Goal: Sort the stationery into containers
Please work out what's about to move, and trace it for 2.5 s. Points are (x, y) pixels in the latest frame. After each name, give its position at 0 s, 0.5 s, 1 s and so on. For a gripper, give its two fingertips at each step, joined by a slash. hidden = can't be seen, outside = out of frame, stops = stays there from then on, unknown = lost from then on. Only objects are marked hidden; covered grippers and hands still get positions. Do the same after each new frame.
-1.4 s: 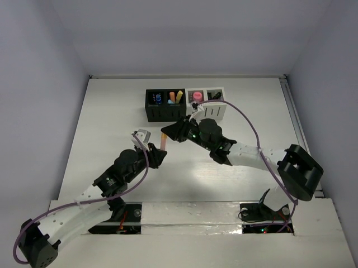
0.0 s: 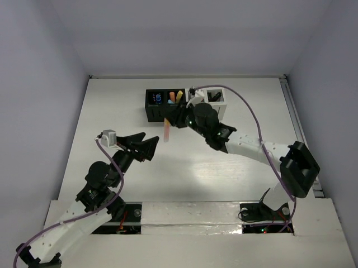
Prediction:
orange highlighter: (167, 130) (178, 100) (179, 96) (179, 98) stops
left gripper: (145, 133)/(159, 137) (133, 138)/(148, 142) (125, 140)/(140, 143) (122, 139)/(139, 142) (121, 132)/(139, 134) (117, 126)/(136, 128)
right gripper: (164, 116)/(168, 119) (175, 86)/(179, 88) (175, 83)/(179, 86) (176, 82)/(183, 87) (212, 91)/(227, 96) (253, 103)/(271, 107)

